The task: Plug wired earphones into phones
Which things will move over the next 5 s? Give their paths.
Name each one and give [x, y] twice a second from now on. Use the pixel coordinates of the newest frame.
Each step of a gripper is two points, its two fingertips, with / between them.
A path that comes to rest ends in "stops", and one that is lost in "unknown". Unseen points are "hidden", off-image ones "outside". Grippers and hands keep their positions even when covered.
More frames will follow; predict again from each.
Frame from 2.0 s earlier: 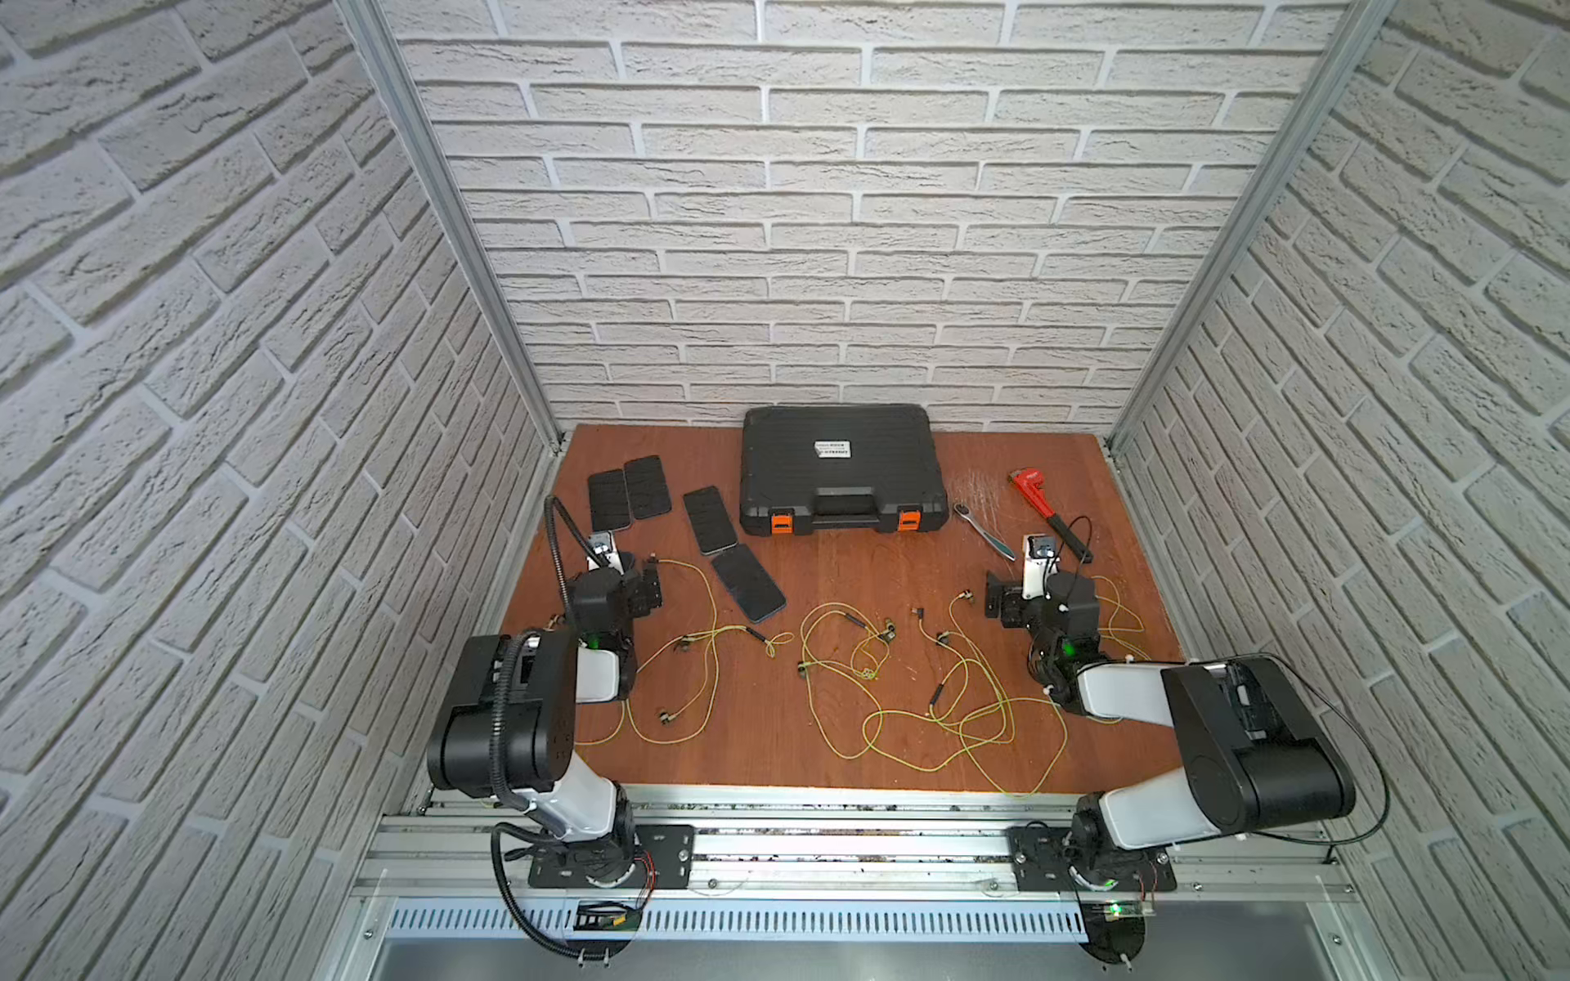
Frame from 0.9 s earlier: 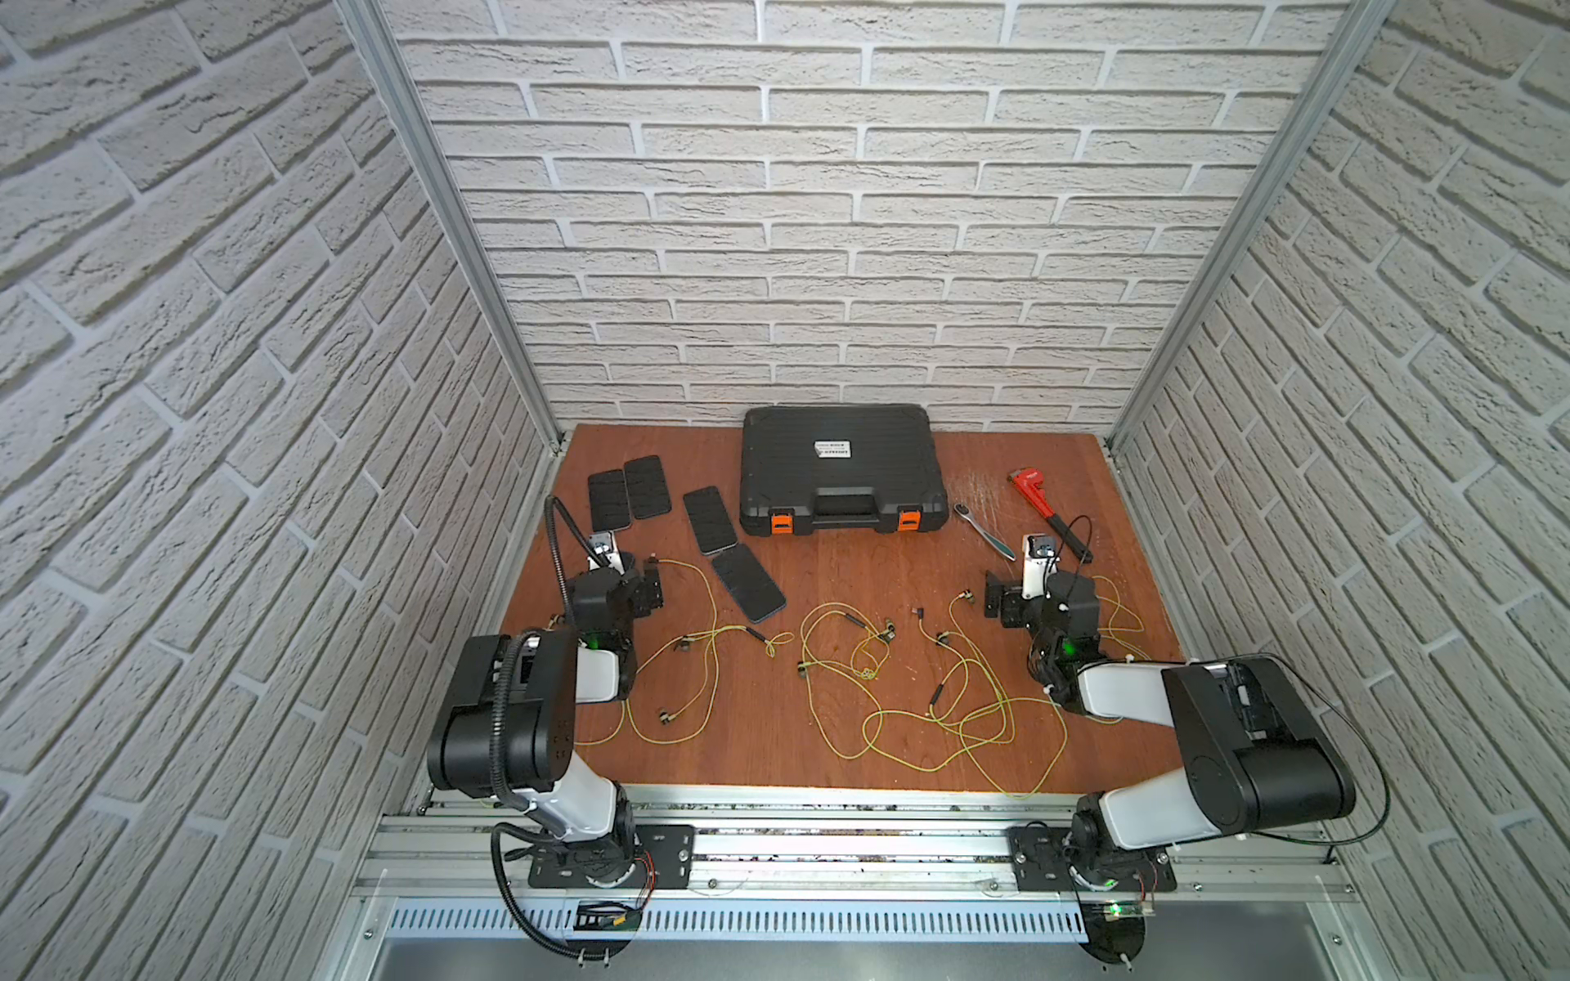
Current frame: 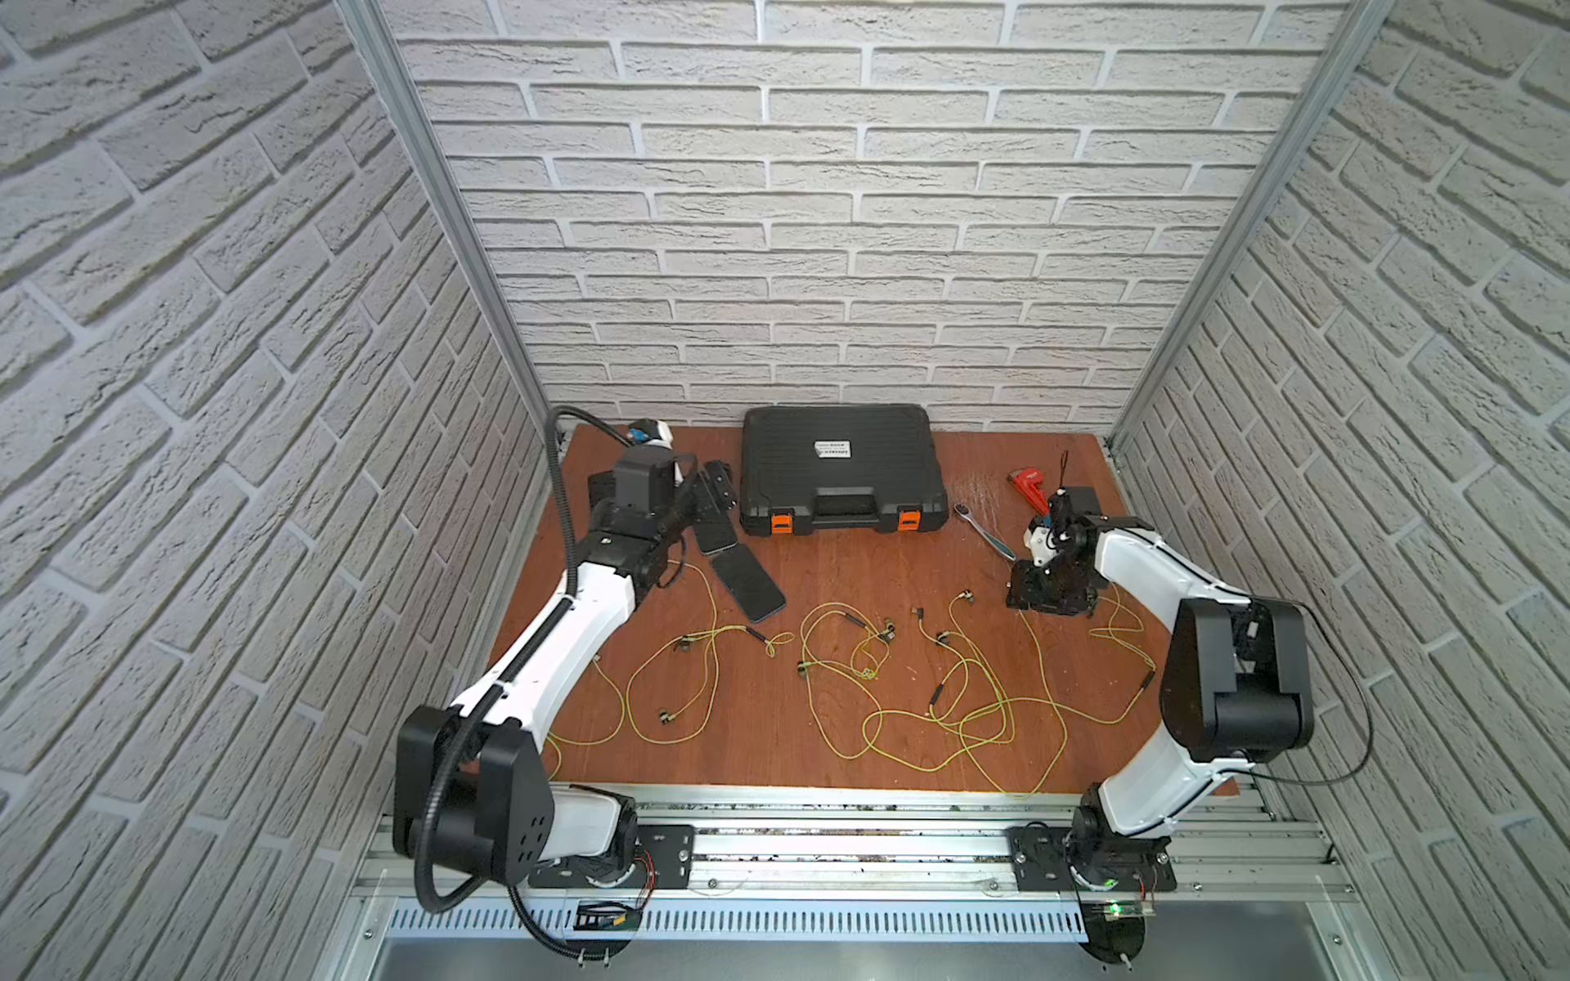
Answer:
robot's left gripper: [679, 487]/[729, 470] [733, 506]/[774, 486] [818, 499]/[852, 480] [913, 537]/[935, 524] [931, 550]/[945, 540] [935, 551]/[944, 545] [930, 560]/[944, 548] [931, 557]/[940, 549] stops
robot's right gripper: [1010, 604]/[1037, 608] [1015, 607]/[1020, 608] [1006, 582]/[1007, 582] [950, 592]/[951, 592] [947, 583]/[948, 583] [945, 582]/[946, 582] [945, 582]/[946, 582] [942, 575]/[943, 575] stops

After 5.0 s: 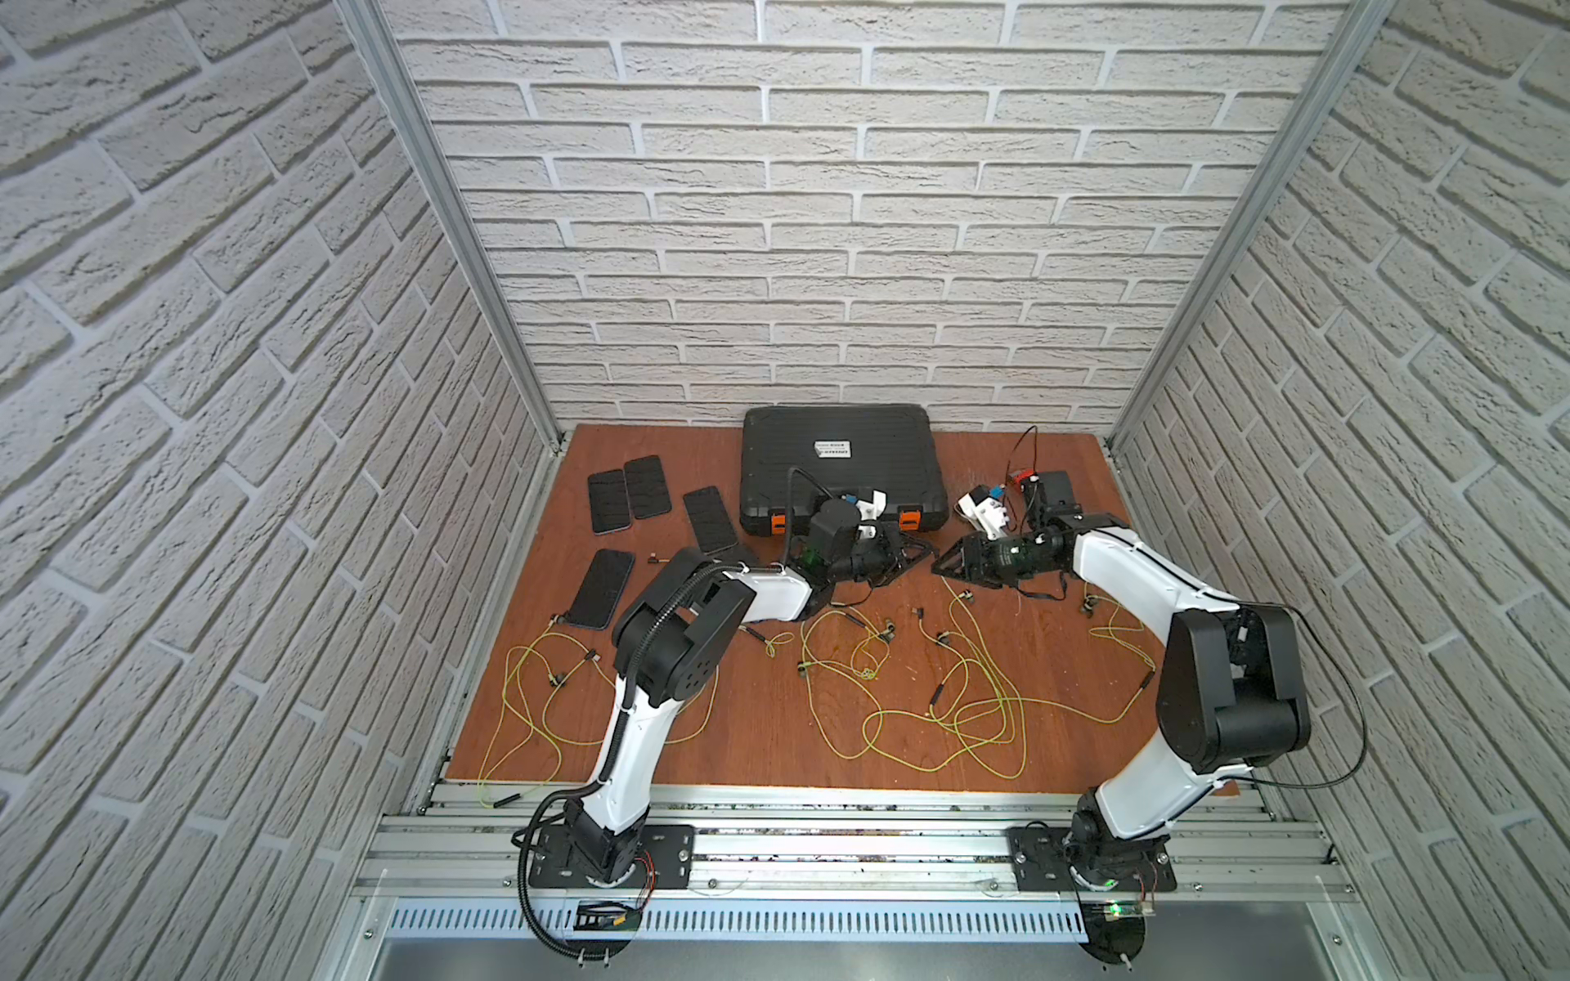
robot's left gripper: [931, 548]/[932, 548] [935, 537]/[936, 536] [942, 530]/[942, 529] [944, 530]/[944, 529] [946, 529]/[946, 529] [946, 529]/[946, 529] [946, 529]/[946, 528] [946, 529]/[947, 528] [926, 542]/[936, 527] [807, 526]/[841, 501] [740, 592]/[776, 567]
robot's right gripper: [935, 569]/[947, 573] [948, 543]/[952, 550] [954, 532]/[956, 539] [947, 534]/[948, 538] [944, 536]/[944, 539] [945, 531]/[946, 535] [946, 531]/[946, 533] [946, 531]/[946, 533] [957, 535]/[959, 536] [995, 554]/[998, 554] [984, 576]/[987, 576]

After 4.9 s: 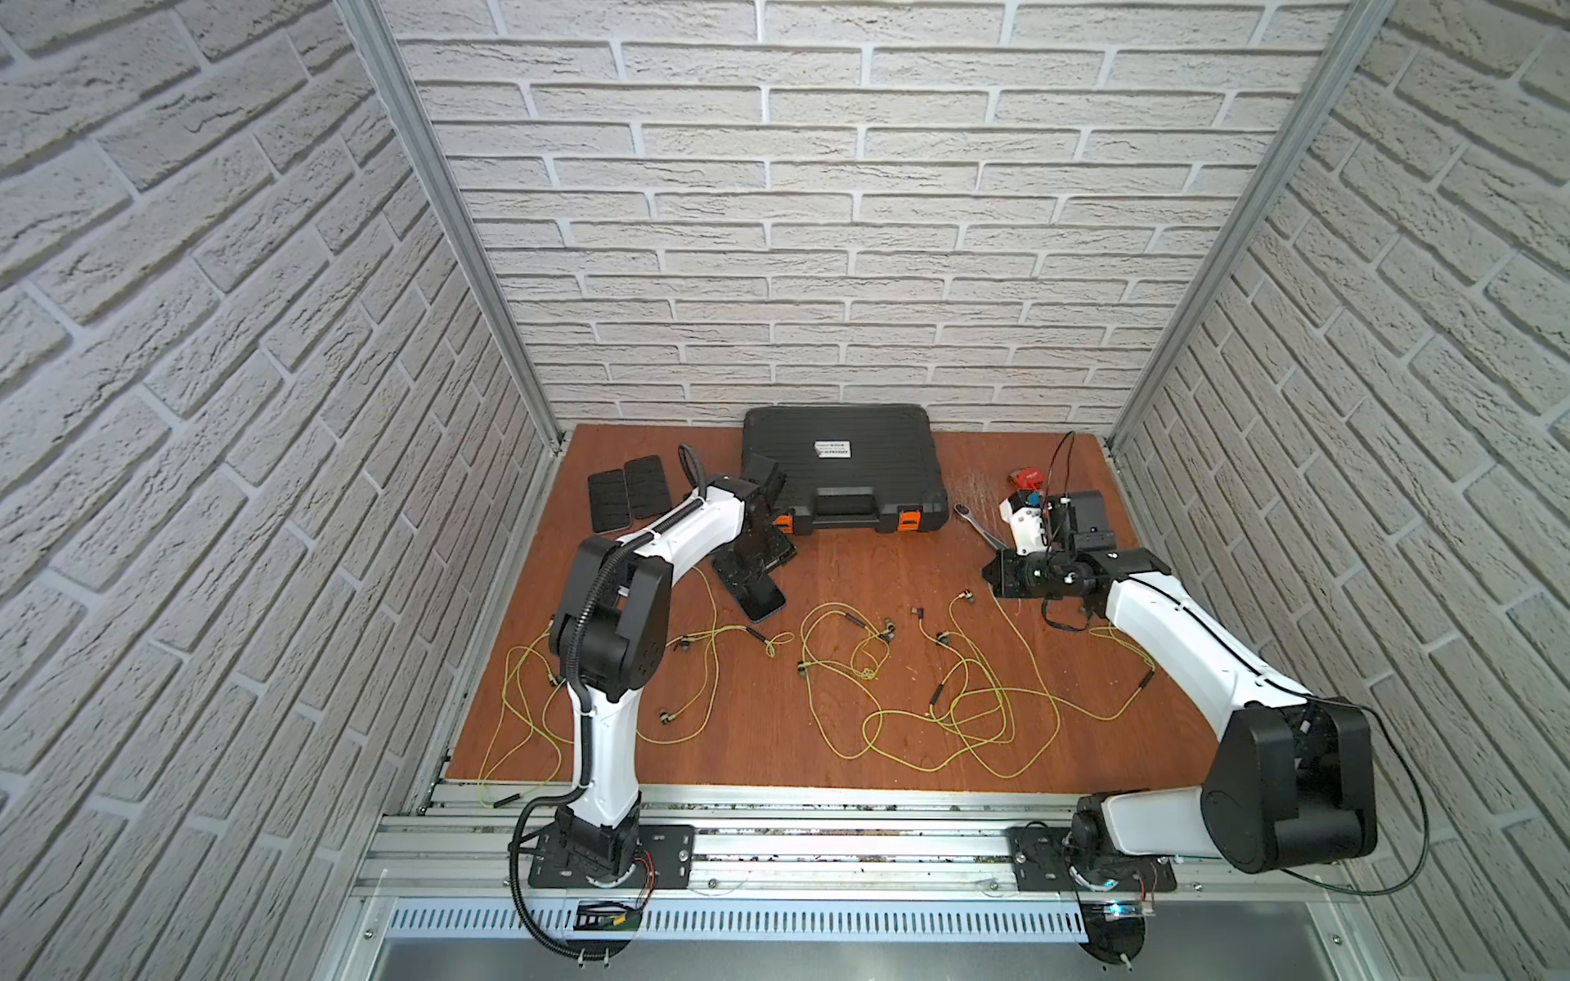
black smartphone: [748, 581] [748, 581] [748, 581] [752, 578] [764, 566] [790, 549] [823, 531] stops
yellow wired earphones: [996, 684] [996, 686] [996, 687] [994, 687] [988, 687] [979, 682] [968, 674] stops
robot's left gripper: [744, 589]/[780, 565] [728, 610]/[771, 579] [729, 611]/[771, 579] [736, 610]/[767, 585] [746, 595]/[775, 565] [804, 562]/[823, 524] [836, 549]/[843, 506] stops
robot's right gripper: [985, 574]/[988, 574] [984, 575]/[987, 575] [985, 578]/[988, 578] [982, 582]/[985, 582] [966, 582]/[969, 581] [924, 564]/[926, 564] [896, 542]/[898, 542] [879, 540]/[882, 539] stops

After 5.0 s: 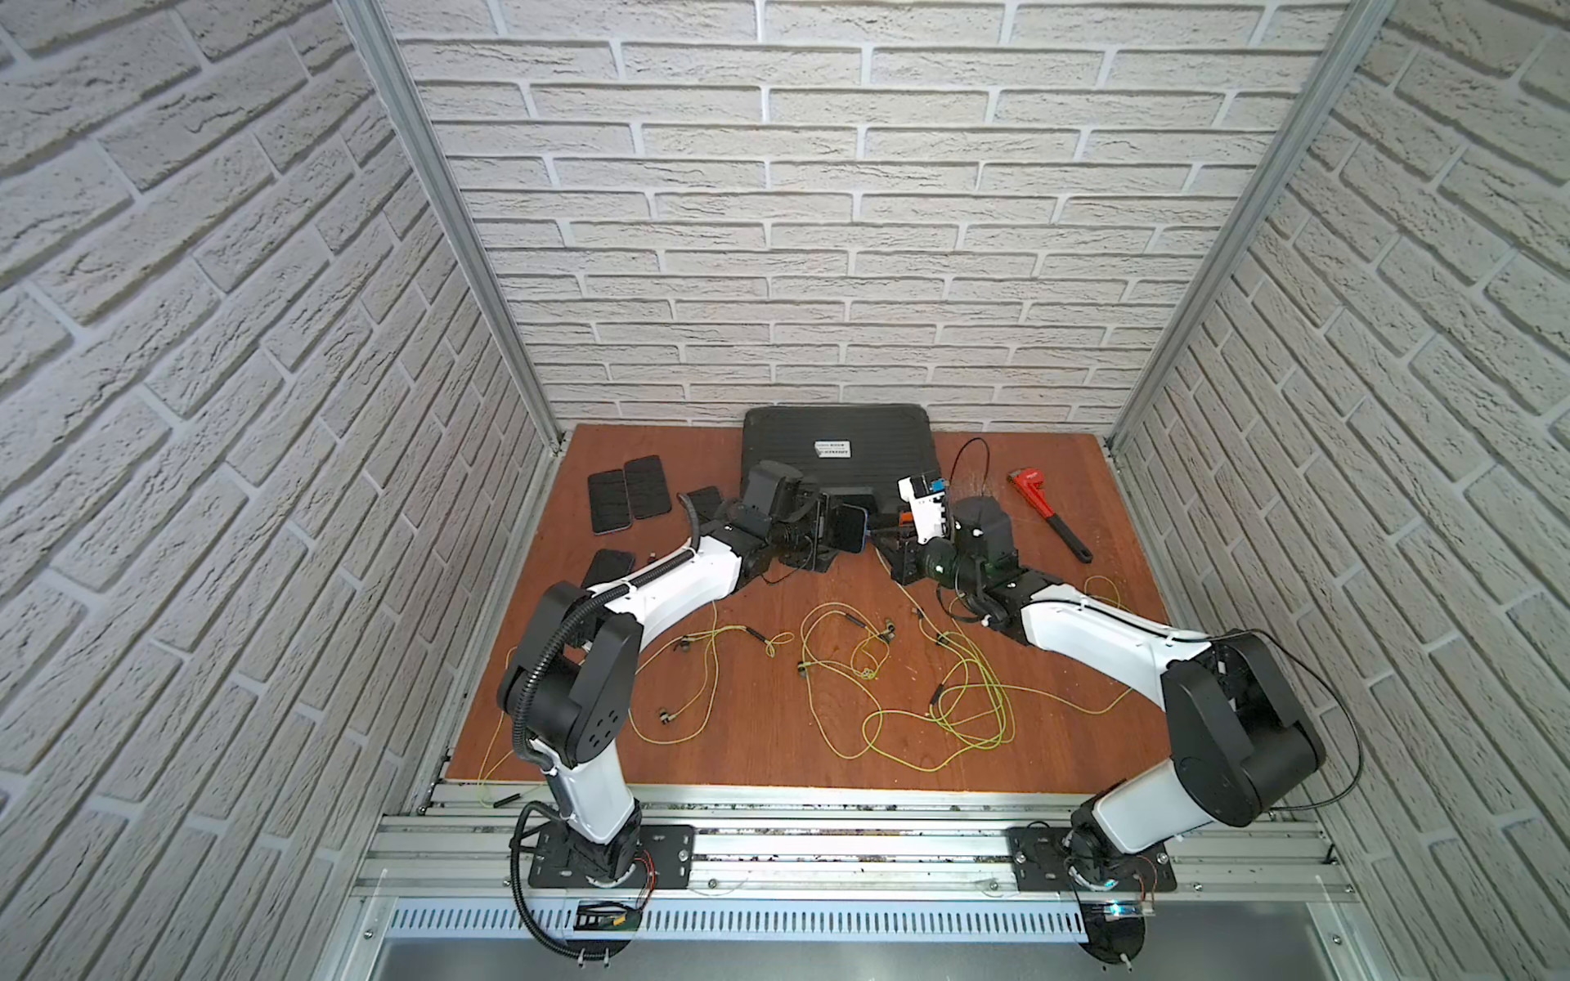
black smartphone: [834, 525] [831, 527] [826, 526] [824, 520] [824, 519] [836, 525] [896, 543] [960, 582] [986, 602] stops
robot's left gripper: [838, 547]/[842, 504] [837, 551]/[838, 508] [835, 552]/[836, 509] [836, 543]/[836, 500] [835, 539]/[834, 496] [843, 559]/[849, 517] [889, 552]/[914, 517] [963, 596]/[999, 574] [967, 613]/[1010, 594] [925, 587]/[974, 567] [796, 541]/[837, 513]
robot's right gripper: [870, 537]/[873, 537] [867, 539]/[870, 539] [864, 539]/[867, 538] [861, 528]/[863, 527] [856, 523]/[859, 522] [868, 530]/[893, 524] [979, 540]/[1011, 548] [1039, 565]/[1075, 579] [1028, 585]/[1070, 602] [980, 598]/[1027, 602] [965, 604]/[1011, 600]

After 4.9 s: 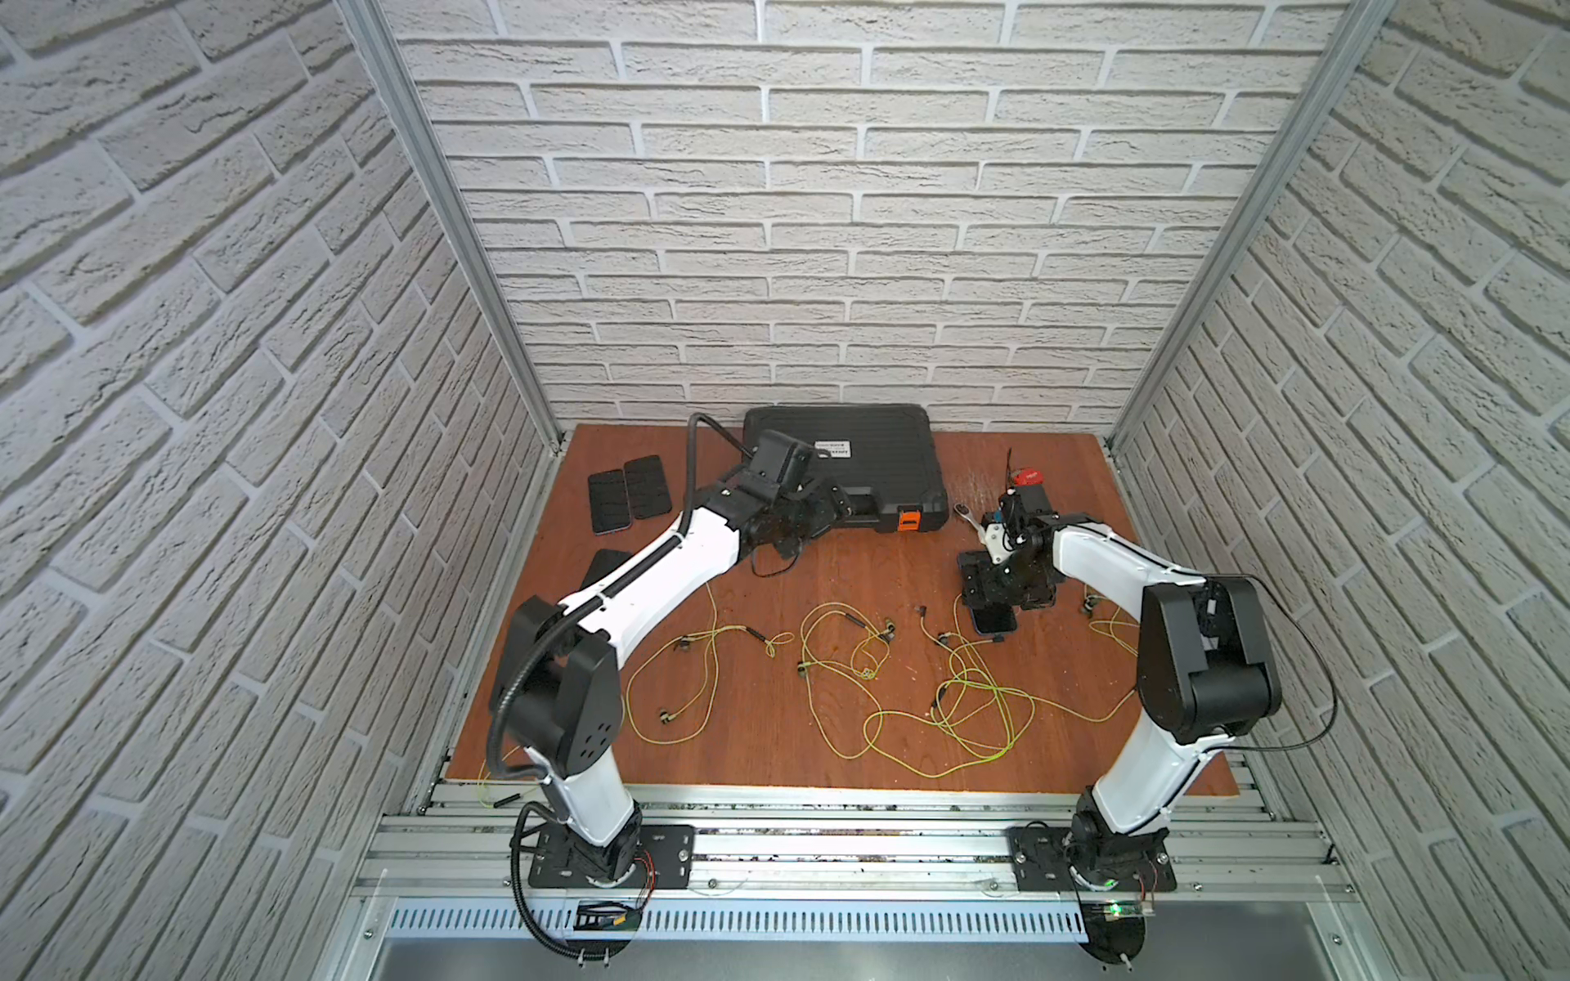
black smartphone: [991, 603] [991, 603] [1043, 589] [1067, 594] [1052, 594] stops
robot's left gripper: [813, 534]/[855, 507] [772, 551]/[812, 523] [770, 550]/[810, 521] [767, 542]/[807, 514] [740, 547]/[780, 519] [764, 552]/[806, 527] [784, 555]/[821, 532] [778, 552]/[813, 529] [816, 549]/[841, 531] [865, 572]/[883, 556] [878, 570]/[890, 559]
robot's right gripper: [965, 602]/[1011, 598] [971, 609]/[1010, 606] [1018, 590]/[1061, 590] [1048, 604]/[1090, 604] [1033, 600]/[1074, 602] [1028, 581]/[1083, 583] [919, 637]/[947, 628] [923, 631]/[936, 627] [923, 613]/[924, 613] [898, 601]/[899, 601] [898, 592]/[899, 592]

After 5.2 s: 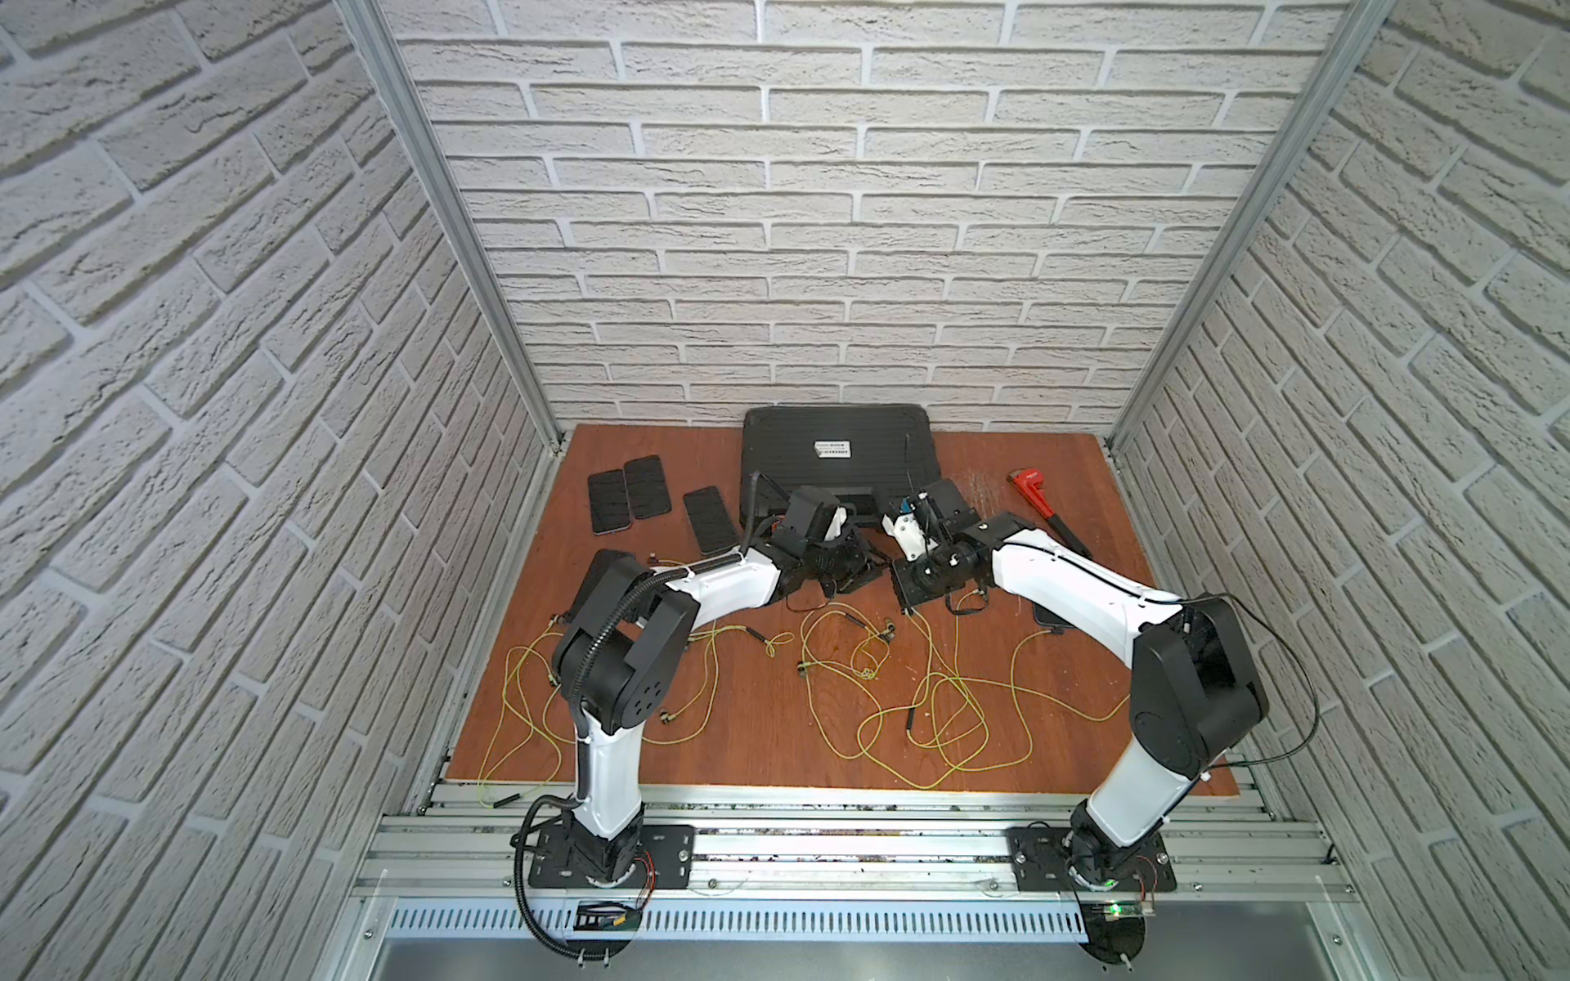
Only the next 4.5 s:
robot's left gripper: [882, 571]/[892, 562] [884, 571]/[889, 567] [883, 573]/[891, 566] [887, 570]/[889, 569] [883, 572]/[894, 562] [886, 574]/[890, 571] [881, 576]/[888, 570] [884, 573]/[885, 572] [890, 552]/[891, 551] [906, 532]/[906, 531]
robot's right gripper: [896, 591]/[898, 590] [895, 594]/[896, 594] [895, 594]/[896, 594] [893, 595]/[895, 595] [893, 595]/[894, 595] [893, 593]/[894, 592] [893, 593]/[894, 592] [894, 592]/[896, 591] [927, 562]/[939, 566] [920, 533]/[923, 536]

